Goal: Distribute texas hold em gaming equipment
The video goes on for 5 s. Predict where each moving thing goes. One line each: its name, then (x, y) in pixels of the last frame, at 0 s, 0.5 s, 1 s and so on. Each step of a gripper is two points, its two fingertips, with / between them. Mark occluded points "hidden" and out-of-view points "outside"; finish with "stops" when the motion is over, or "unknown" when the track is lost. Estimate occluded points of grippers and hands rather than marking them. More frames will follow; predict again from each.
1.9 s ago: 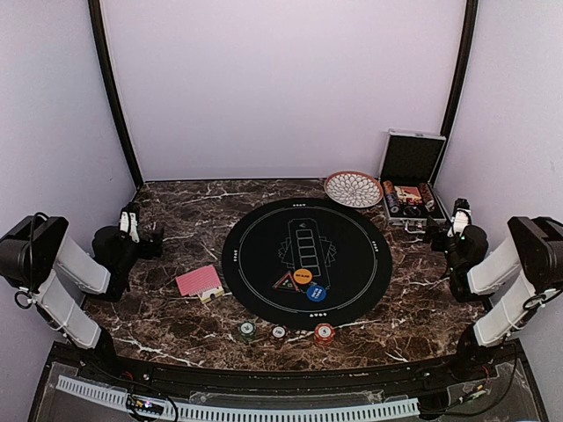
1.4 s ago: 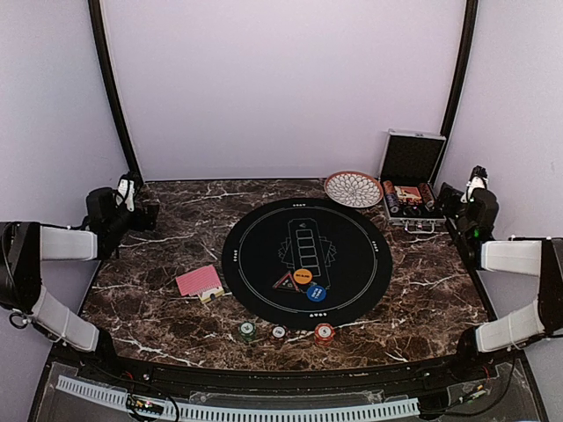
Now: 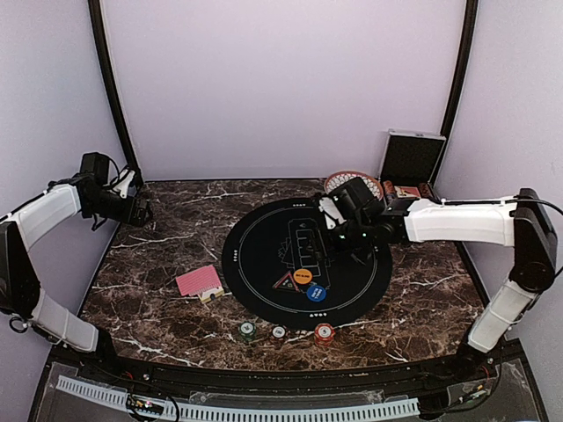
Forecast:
red and black triangular marker: (286, 282) (286, 282) (286, 282) (281, 281) (268, 275) (248, 267) (240, 265) stops
robot's right gripper: (305, 248)/(323, 243) (293, 289)/(304, 283) (291, 294)/(301, 287) (285, 291)/(293, 286) (272, 285)/(280, 280) (251, 276)/(259, 271) (246, 275)/(262, 264) (290, 275)/(315, 261) (298, 284)/(319, 273) (297, 276)/(310, 270) (295, 264)/(312, 257)

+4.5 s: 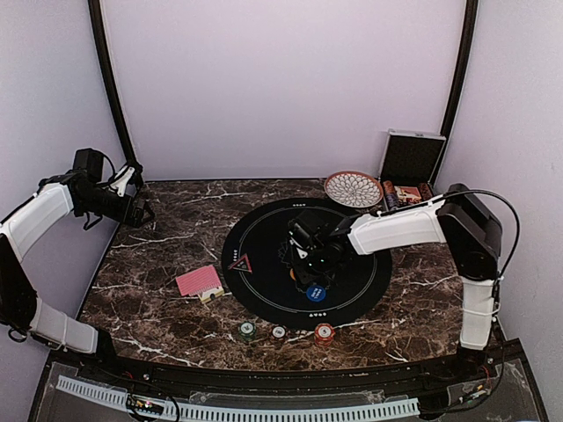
robot's right gripper: (297, 276)/(310, 270) (295, 264)/(312, 257) (294, 272)/(316, 262) (294, 277)/(313, 268) (294, 270)/(312, 262) (295, 269)/(314, 261) (294, 268)/(314, 261) (295, 271)/(320, 262) (294, 271)/(315, 263) (293, 264)/(311, 258) (295, 261)/(314, 256)

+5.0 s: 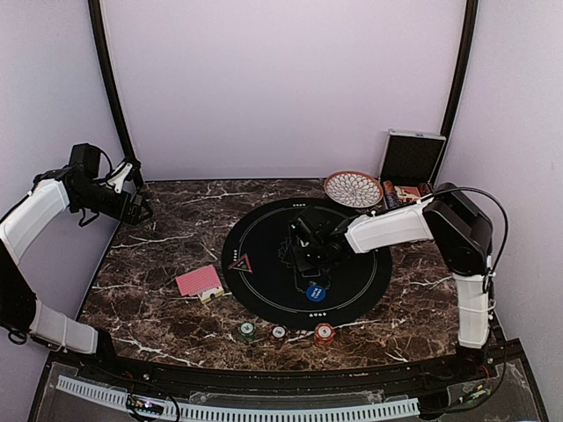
robot's right gripper: (295, 261)/(314, 256) (300, 267)/(317, 263) (301, 266)/(314, 263) (295, 246)/(307, 243) (293, 235)/(309, 232) (306, 263)/(328, 255) (297, 290)/(313, 281) (303, 290)/(316, 282) (313, 293)/(326, 285) (307, 281)/(331, 267) (300, 321)/(327, 293)

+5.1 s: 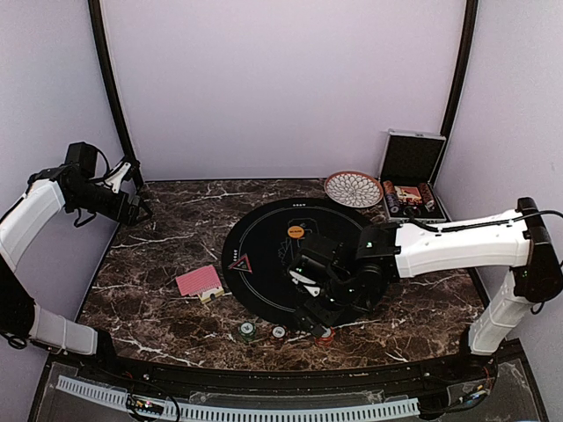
red poker chip: (325, 331) hidden hidden hidden hidden hidden hidden hidden (318, 232) (318, 232) hidden
robot's right gripper: (302, 326)/(328, 297) (310, 339)/(331, 312) (316, 344)/(333, 321) (317, 341)/(330, 324) (319, 338)/(329, 325) (308, 307)/(319, 296) (312, 235)/(325, 231) (313, 231)/(325, 228) (308, 234)/(327, 229) (304, 231)/(325, 222) (304, 316)/(330, 291)

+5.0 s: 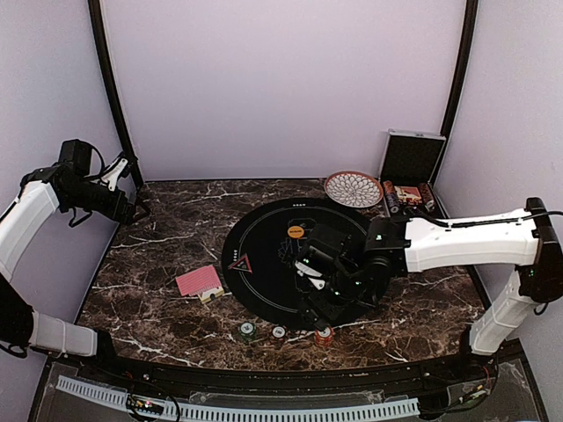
red poker chip: (324, 332) hidden hidden hidden hidden hidden hidden hidden (251, 284) stops
robot's right gripper: (304, 320)/(330, 294) (308, 339)/(329, 316) (312, 340)/(329, 321) (315, 339)/(327, 324) (317, 335)/(326, 323) (279, 302)/(290, 291) (241, 289)/(251, 281) (244, 287)/(256, 278) (249, 273)/(267, 260) (308, 309)/(333, 289) (312, 337)/(336, 316)

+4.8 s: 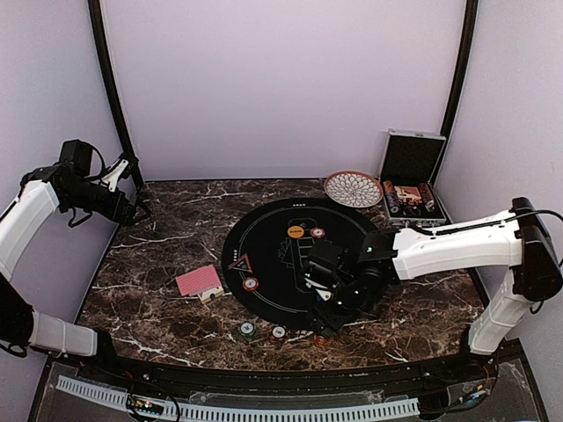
red poker chip: (324, 334) hidden hidden hidden hidden hidden hidden (349, 301) stops
robot's right gripper: (315, 331)/(340, 310) (311, 340)/(331, 321) (310, 338)/(327, 322) (314, 340)/(329, 326) (317, 339)/(329, 327) (313, 314)/(325, 304) (339, 298)/(351, 291) (339, 302)/(356, 293) (326, 288)/(349, 276) (269, 323)/(292, 300) (267, 335)/(288, 311)

